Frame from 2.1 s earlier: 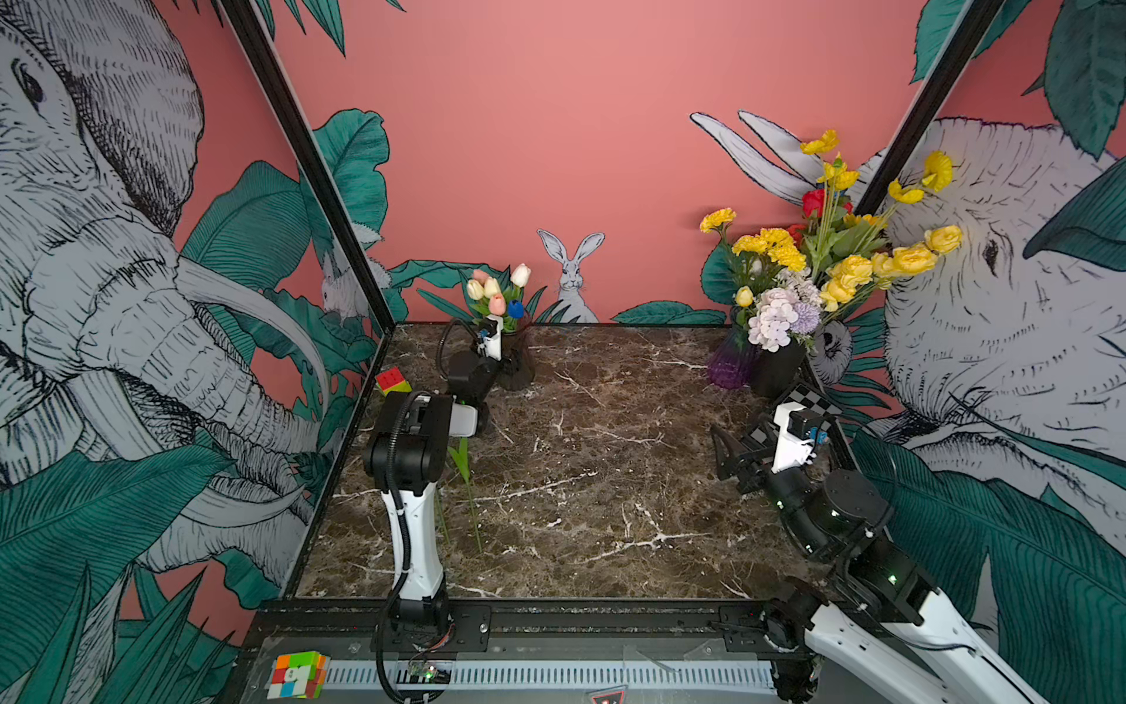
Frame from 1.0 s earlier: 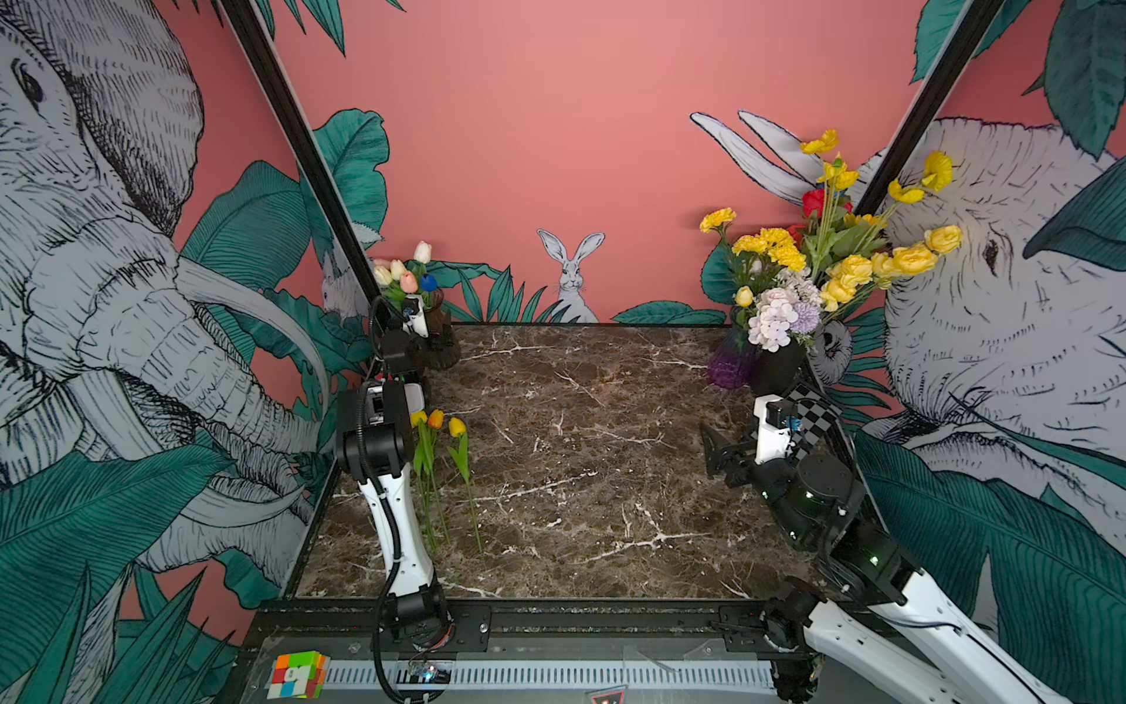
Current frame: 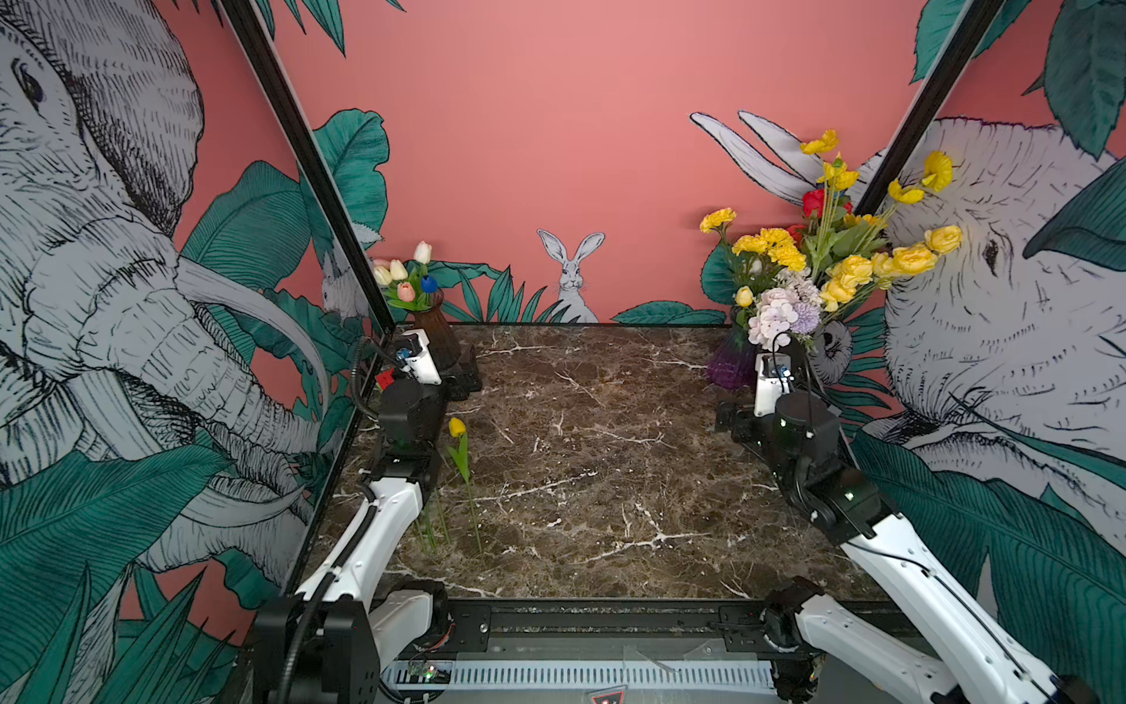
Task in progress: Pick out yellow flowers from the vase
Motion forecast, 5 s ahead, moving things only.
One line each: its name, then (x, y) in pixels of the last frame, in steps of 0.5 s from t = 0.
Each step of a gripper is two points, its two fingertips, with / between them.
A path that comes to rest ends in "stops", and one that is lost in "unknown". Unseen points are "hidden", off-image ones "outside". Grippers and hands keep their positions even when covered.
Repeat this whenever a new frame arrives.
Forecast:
purple glass vase: (732, 357) (732, 357) (732, 357) (731, 357) (728, 356) (726, 355) (724, 358) (699, 365) (644, 381) (610, 391) (605, 392)
yellow carnation: (728, 266) (728, 266) (728, 266) (724, 267) (718, 269) (715, 269) (712, 273) (681, 287) (612, 315) (573, 331) (566, 337)
yellow carnation: (744, 282) (744, 282) (744, 282) (741, 282) (735, 282) (731, 282) (728, 285) (698, 296) (632, 316) (593, 330) (586, 335)
robot's left gripper: (425, 352)/(470, 346) (455, 420)/(491, 412) (461, 426)/(497, 422) stops
robot's right gripper: (720, 386)/(773, 386) (721, 361)/(765, 367) (721, 350)/(758, 357) (721, 333)/(754, 339) (723, 322)/(755, 327) (724, 313)/(752, 318) (726, 318)/(751, 323) (700, 330)/(725, 332) (631, 349)/(655, 344) (594, 362)/(615, 352) (589, 373)/(620, 357)

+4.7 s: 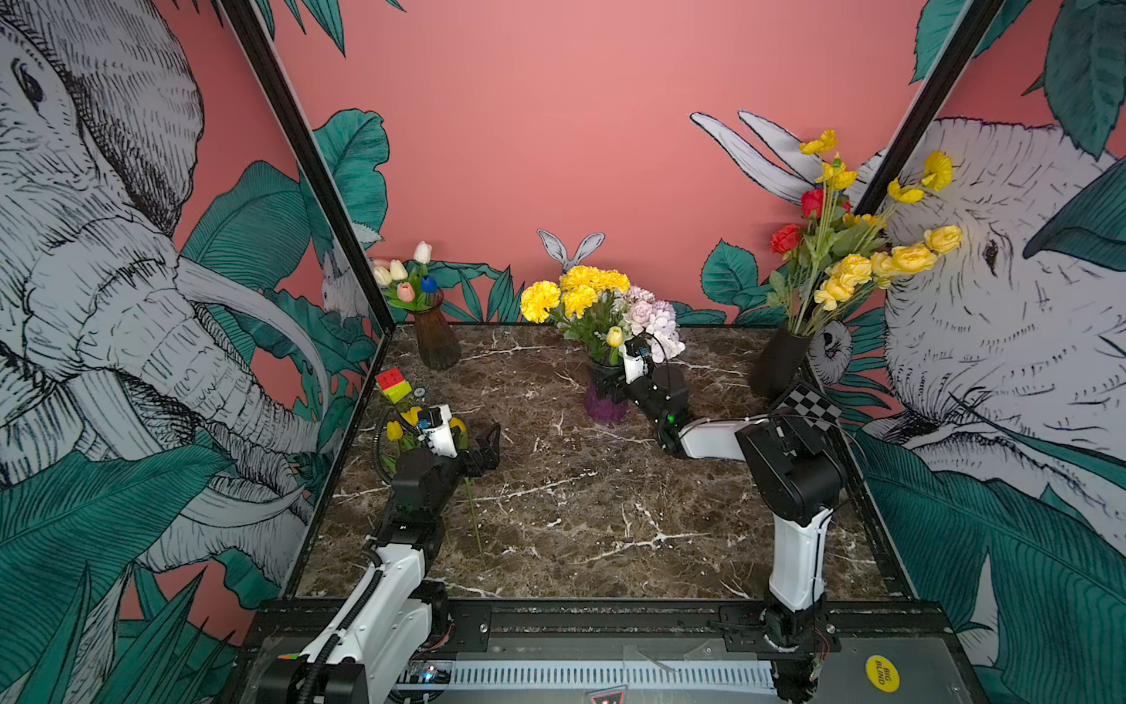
robot's right gripper: (588, 366)/(619, 351) (589, 383)/(620, 366) (596, 411)/(625, 389) (595, 407)/(623, 378) (557, 375)/(576, 346) (537, 348)/(551, 324) (537, 339)/(550, 320) (537, 314)/(548, 302) (529, 306)/(542, 293) (527, 303)/(541, 287) (530, 295)/(535, 289)

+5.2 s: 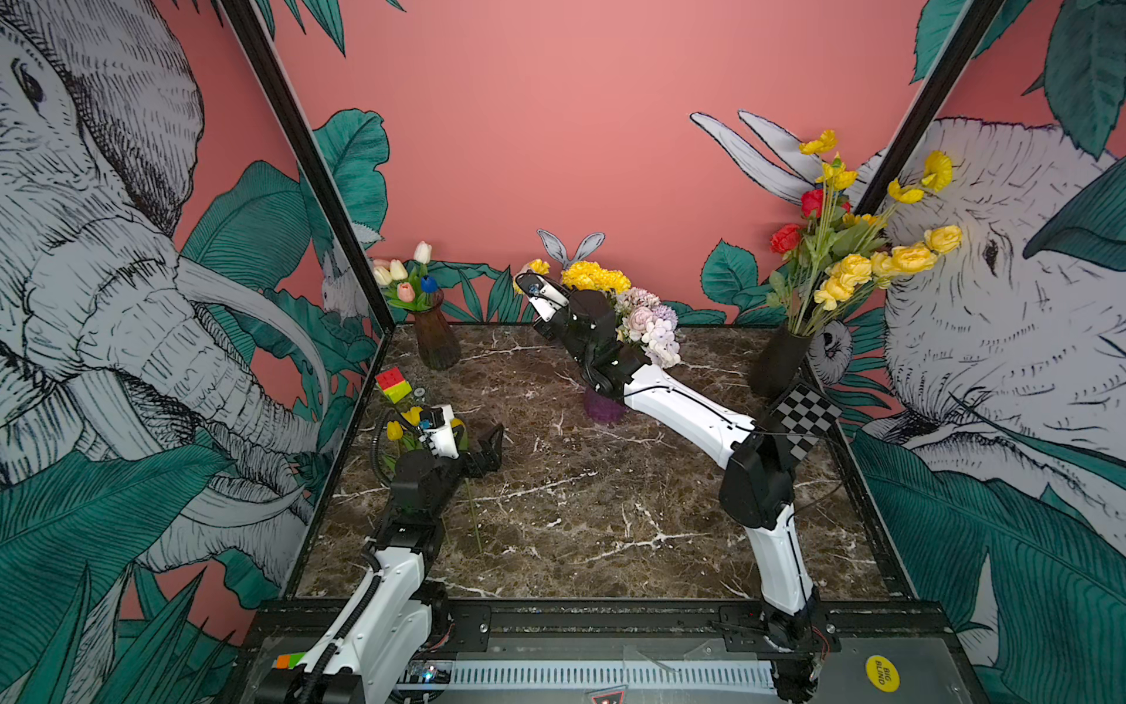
yellow carnation: (563, 312) (568, 296) (581, 285) (589, 280) (602, 253) (581, 289) (579, 292) (583, 282) (582, 278) (578, 275) (566, 281)
yellow carnation: (589, 319) (596, 312) (602, 310) (605, 312) (611, 306) (607, 317) (607, 321) (608, 339) (607, 352) (603, 363) (603, 363)
robot's left gripper: (466, 428)/(502, 427) (467, 428)/(503, 427) (502, 393)/(538, 402) (550, 337)/(574, 351) (563, 330)/(586, 347) (562, 333)/(585, 349) (570, 312)/(590, 323) (576, 314)/(592, 323) stops
robot's right gripper: (533, 286)/(539, 281) (546, 259)/(552, 255) (562, 250)/(569, 247) (573, 244)/(579, 241) (585, 214)/(591, 212) (560, 246)/(565, 243) (558, 267)/(563, 265) (567, 249)/(571, 246) (564, 249)/(568, 247) (560, 246)/(564, 243) (543, 253)/(547, 251)

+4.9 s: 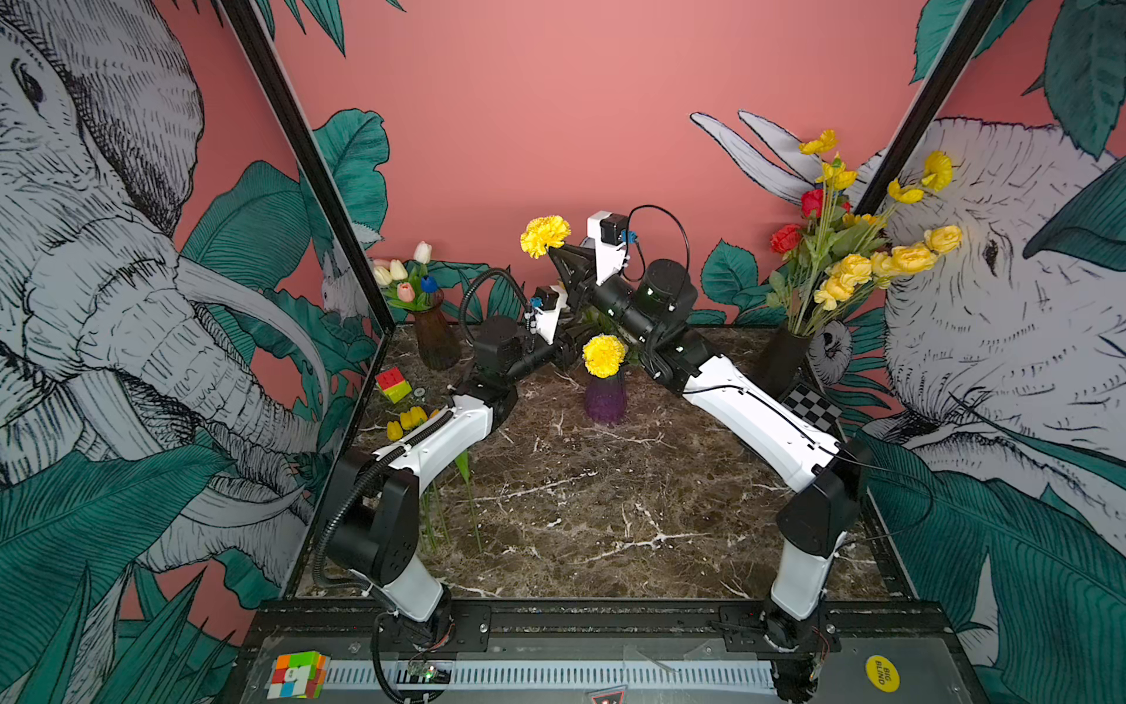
yellow carnation: (570, 278) (551, 290) (551, 295) (550, 295) (548, 293) (538, 272) (515, 232) (478, 245) (475, 364) (482, 405) (472, 426)
robot's left gripper: (581, 315)/(594, 325) (575, 314)/(581, 318) (577, 310)/(582, 315) (579, 308)/(585, 312) (589, 320)/(592, 322) (584, 312)/(585, 312) (575, 283)/(575, 283) (487, 282)/(487, 282) (483, 420)/(483, 420) (501, 461)/(501, 461) (485, 468)/(491, 468)
robot's right gripper: (548, 250)/(552, 248) (534, 259)/(538, 256) (535, 257)/(539, 255) (541, 275)/(548, 271) (570, 262)/(581, 256) (614, 280)/(625, 274) (645, 325)/(657, 319) (673, 371)/(687, 364) (680, 415)/(696, 408) (682, 428)/(698, 420) (674, 434)/(691, 424)

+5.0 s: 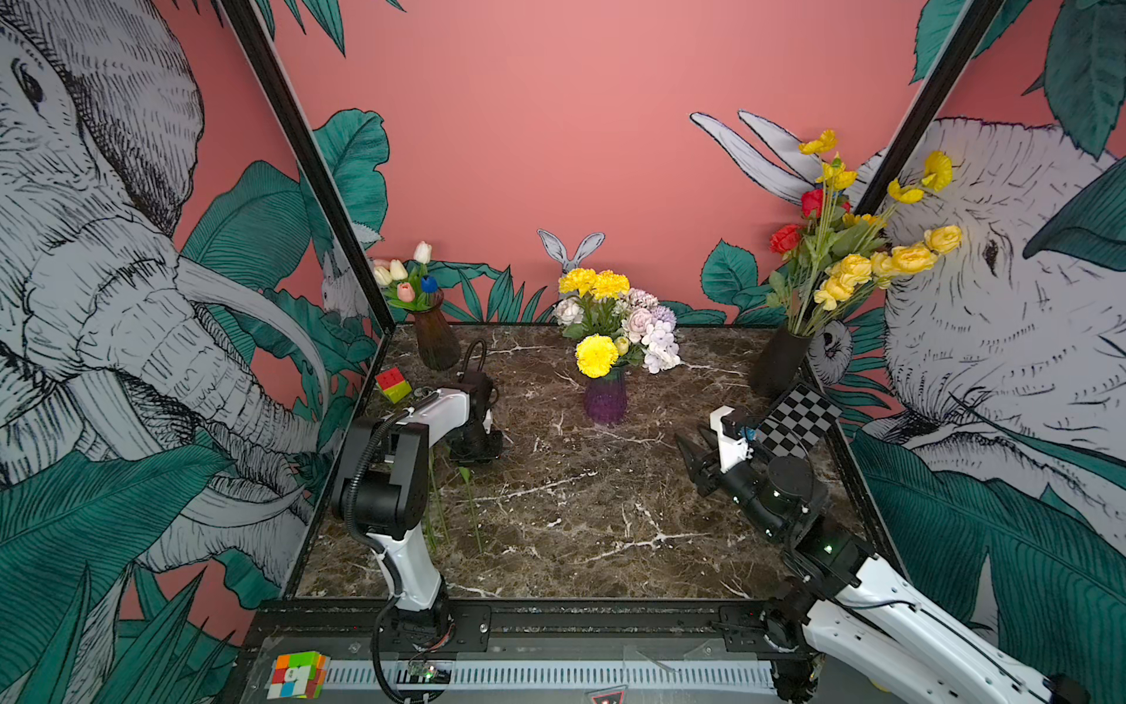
yellow carnation: (598, 364) (598, 364) (598, 364) (599, 360) (600, 353) (601, 346) (604, 334) (609, 313) (609, 301) (606, 297) (602, 295)
robot's left gripper: (485, 468)/(491, 468) (463, 435)/(486, 433) (451, 456)/(483, 452) (452, 449)/(485, 446) (452, 449)/(486, 445) (463, 446)/(496, 444) (499, 421)/(529, 426) (546, 348)/(570, 361) (581, 321)/(600, 338) (599, 316)/(609, 330) (611, 320)/(611, 320)
robot's right gripper: (674, 434)/(691, 424) (630, 434)/(648, 416) (597, 394)/(616, 375) (583, 372)/(602, 355) (585, 347)/(600, 337) (586, 322)/(599, 315) (586, 311)/(598, 305) (591, 281)/(602, 276) (587, 264)/(598, 259) (580, 263)/(590, 258) (580, 257)/(590, 253)

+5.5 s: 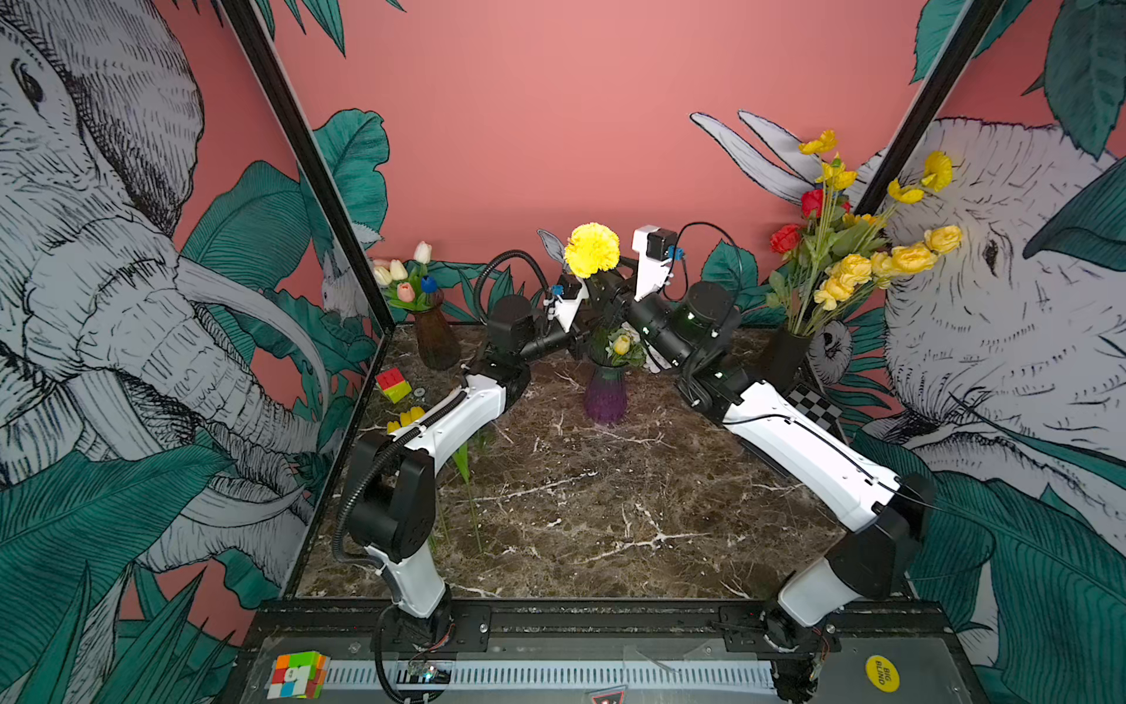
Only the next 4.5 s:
yellow carnation: (596, 292) (566, 258) (511, 265) (504, 336) (505, 383) (495, 407) (503, 419) stops
robot's left gripper: (611, 311)/(611, 311) (600, 283)/(600, 283) (530, 300)/(530, 300) (506, 414)/(506, 414) (514, 449)/(514, 449) (503, 463)/(503, 463) (485, 465)/(495, 462) (472, 443)/(489, 439) (459, 448)/(487, 444) (462, 449)/(491, 447)
robot's right gripper: (581, 263)/(599, 256) (655, 324)/(686, 305) (673, 419)/(717, 394) (681, 439)/(726, 423) (684, 438)/(729, 423) (685, 438)/(730, 424) (682, 437)/(727, 424) (674, 421)/(719, 408) (626, 363)/(666, 348) (576, 325)/(603, 316)

